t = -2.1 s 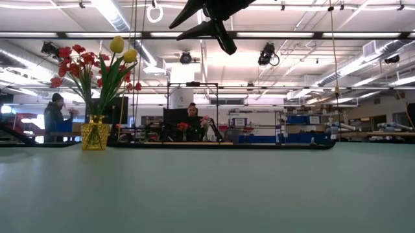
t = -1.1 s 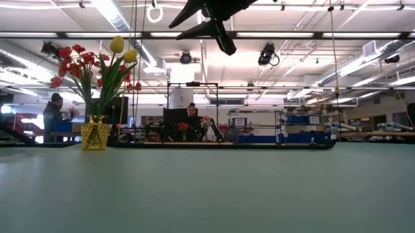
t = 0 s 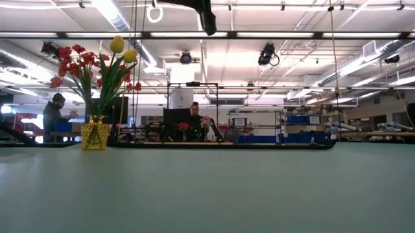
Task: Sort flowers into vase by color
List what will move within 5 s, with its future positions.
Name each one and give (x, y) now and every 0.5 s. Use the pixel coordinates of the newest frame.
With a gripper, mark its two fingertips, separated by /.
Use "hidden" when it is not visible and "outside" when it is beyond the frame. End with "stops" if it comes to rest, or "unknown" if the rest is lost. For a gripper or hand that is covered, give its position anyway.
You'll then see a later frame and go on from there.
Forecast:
robot's right gripper: outside (164, 11)/(171, 23) (172, 13)/(179, 24) outside/(179, 10) outside/(180, 9) outside/(178, 9) outside/(177, 8) outside/(176, 10) (166, 2)/(172, 14) (166, 3)/(173, 12) outside

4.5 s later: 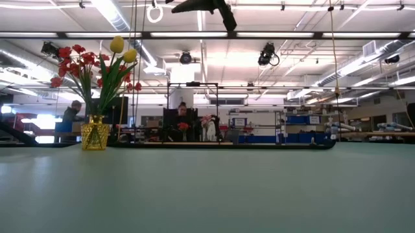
robot's left gripper: outside outside outside outside (113, 27)/(113, 26) (109, 34)/(108, 33) (100, 42)/(100, 42) (98, 36)/(98, 35) (90, 39)/(90, 39) (97, 42)/(97, 41) (97, 54)/(97, 54)
robot's right gripper: (166, 3)/(173, 12) outside outside outside (245, 0)/(245, 0) (270, 10)/(270, 10) (294, 25)/(294, 25) (312, 31)/(312, 31) (327, 33)/(327, 33) (327, 45)/(327, 46) (328, 50)/(328, 50)

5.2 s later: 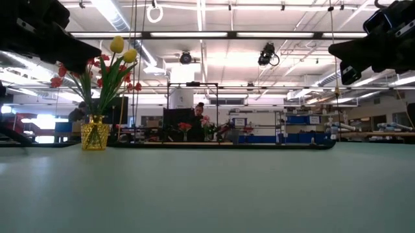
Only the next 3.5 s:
robot's left gripper: (98, 53)/(97, 53) (105, 59)/(104, 59) (103, 67)/(102, 67) stops

